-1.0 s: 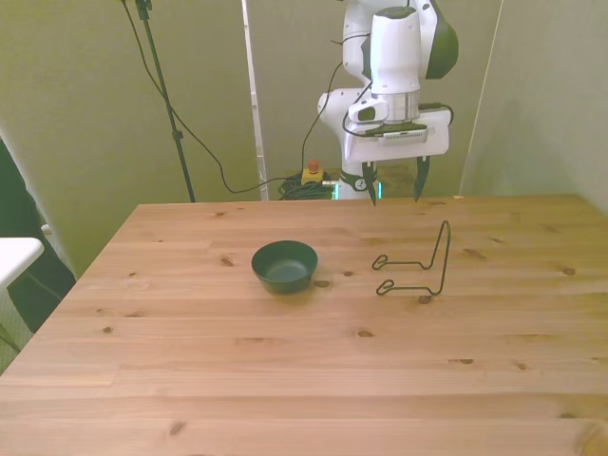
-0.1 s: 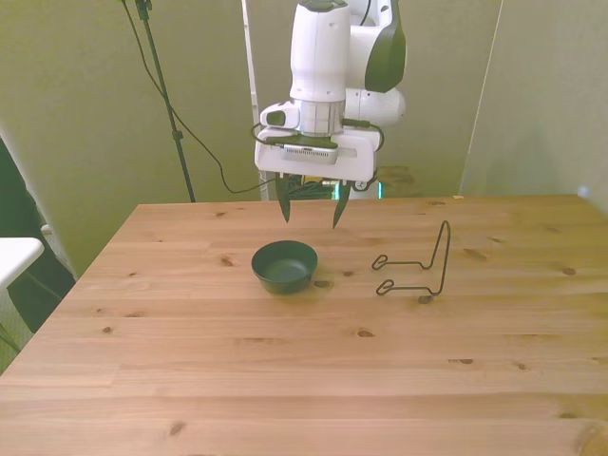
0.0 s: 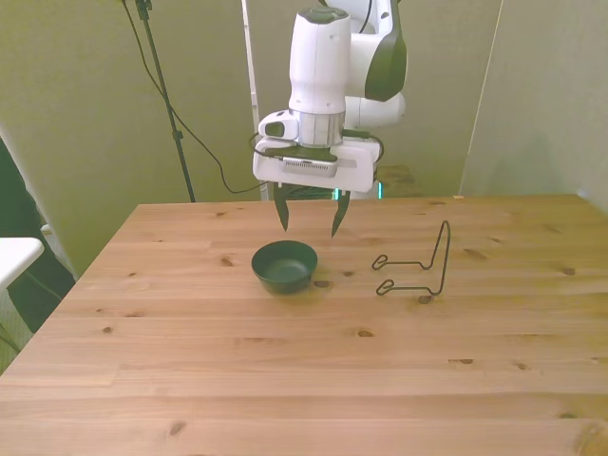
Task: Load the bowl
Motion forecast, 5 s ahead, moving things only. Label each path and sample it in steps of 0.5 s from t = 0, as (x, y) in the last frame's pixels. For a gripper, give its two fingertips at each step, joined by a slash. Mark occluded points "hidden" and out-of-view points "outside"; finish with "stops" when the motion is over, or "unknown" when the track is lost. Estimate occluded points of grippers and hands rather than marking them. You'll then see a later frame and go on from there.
dark green bowl: (284, 267) (284, 267) (284, 267) (284, 267) (284, 267) (285, 267) (290, 267) (314, 240) (362, 171) (384, 170) (389, 184)
gripper: (289, 224)/(331, 230) (280, 237)/(321, 244) (295, 252)/(336, 258) (291, 266)/(332, 273) (293, 265)/(333, 272) (306, 268)/(329, 272) (321, 264)/(325, 265) (339, 252)/(339, 252) (386, 147)/(386, 147) (403, 140)/(403, 140) (404, 155)/(404, 155)

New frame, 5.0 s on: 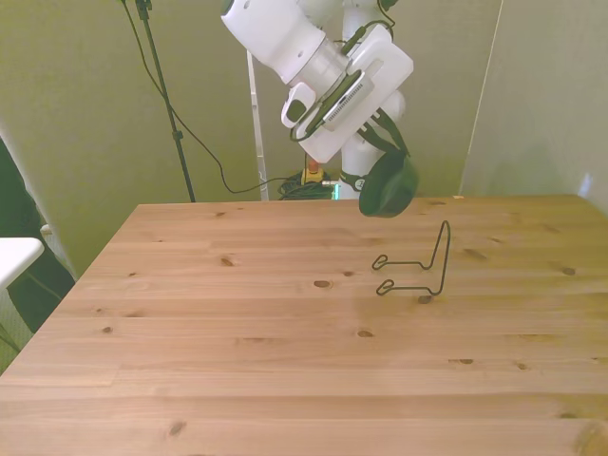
dark green bowl: (389, 184) (406, 207) (413, 222) (414, 230) (411, 237) (410, 238) (411, 236) (412, 236) (413, 248) (413, 252) (414, 253)
gripper: (404, 155)/(404, 155) (418, 180)/(418, 180) (414, 192)/(414, 192) (425, 199)/(425, 199) (421, 209)/(421, 209) (414, 217)/(414, 217) (412, 202)/(412, 202) (425, 203)/(425, 203) (420, 221)/(420, 221) stops

